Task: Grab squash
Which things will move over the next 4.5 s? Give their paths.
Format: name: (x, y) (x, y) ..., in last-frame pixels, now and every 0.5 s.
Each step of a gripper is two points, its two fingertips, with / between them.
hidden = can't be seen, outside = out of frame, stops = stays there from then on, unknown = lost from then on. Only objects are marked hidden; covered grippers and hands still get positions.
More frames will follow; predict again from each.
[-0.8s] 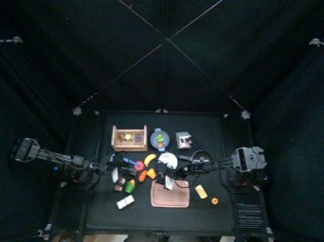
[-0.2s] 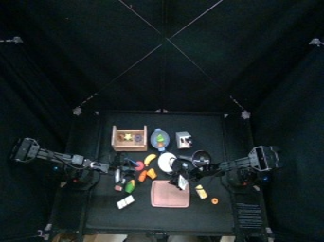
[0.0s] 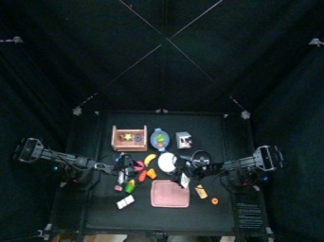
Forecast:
robot's left gripper: (144, 166)/(144, 177) (151, 170)/(150, 180) (148, 165)/(151, 173) (138, 164)/(142, 173) (144, 167)/(148, 176) (146, 168)/(151, 178) (153, 170)/(154, 181) (156, 169)/(153, 180) stops
robot's right gripper: (170, 181)/(172, 173) (174, 180)/(177, 173) (175, 181)/(178, 174) stops

